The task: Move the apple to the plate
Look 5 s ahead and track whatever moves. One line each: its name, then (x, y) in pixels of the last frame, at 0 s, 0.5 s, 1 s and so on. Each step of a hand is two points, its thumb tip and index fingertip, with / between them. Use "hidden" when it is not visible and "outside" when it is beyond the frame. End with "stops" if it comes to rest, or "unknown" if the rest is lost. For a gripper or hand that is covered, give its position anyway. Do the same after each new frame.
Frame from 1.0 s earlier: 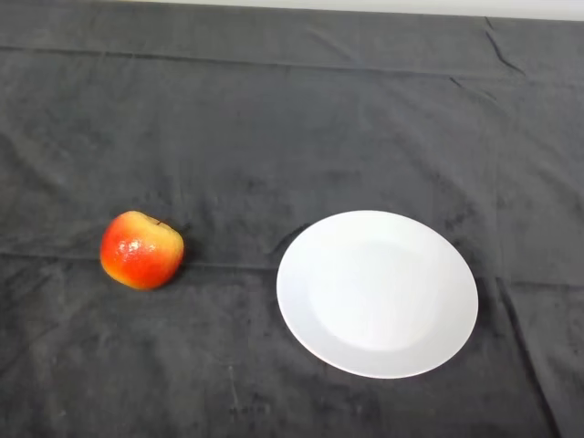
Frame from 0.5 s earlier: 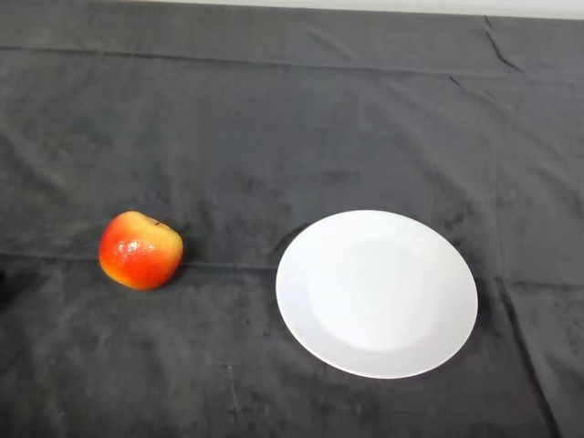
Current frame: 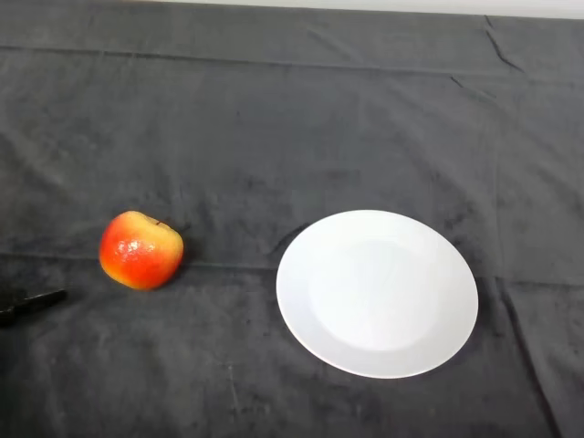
red and yellow apple: (141, 250) (141, 250) (141, 250) (160, 248) (187, 252) (193, 245) (232, 231) (270, 215) (329, 220) (371, 249) (396, 251)
black robot hand: (65, 294)/(0, 183) (124, 300)/(17, 176) (153, 317)/(68, 168) (197, 326)/(139, 163) (203, 297)/(198, 208) (207, 290)/(204, 202) (242, 279)/(246, 187) (277, 264)/(287, 171) (325, 268)/(354, 176) (358, 295)/(404, 209) (360, 295)/(419, 176)

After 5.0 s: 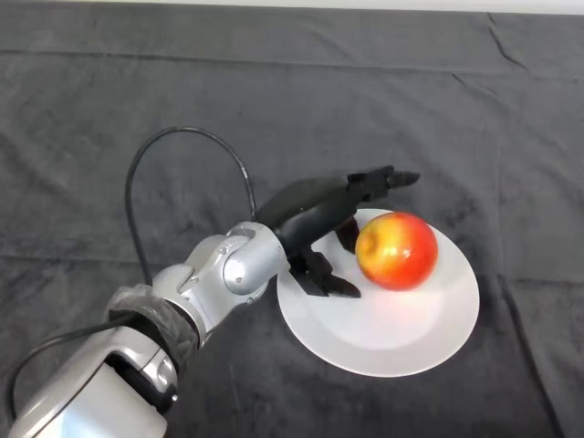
red and yellow apple: (396, 251) (414, 255) (424, 263) (431, 265) (436, 265) (433, 265) stops
black robot hand: (360, 295)/(419, 176) (354, 293)/(408, 151) (305, 278)/(353, 127) (235, 266)/(262, 90) (167, 274)/(157, 90) (102, 279)/(40, 98) (49, 268)/(0, 114) outside outside outside outside

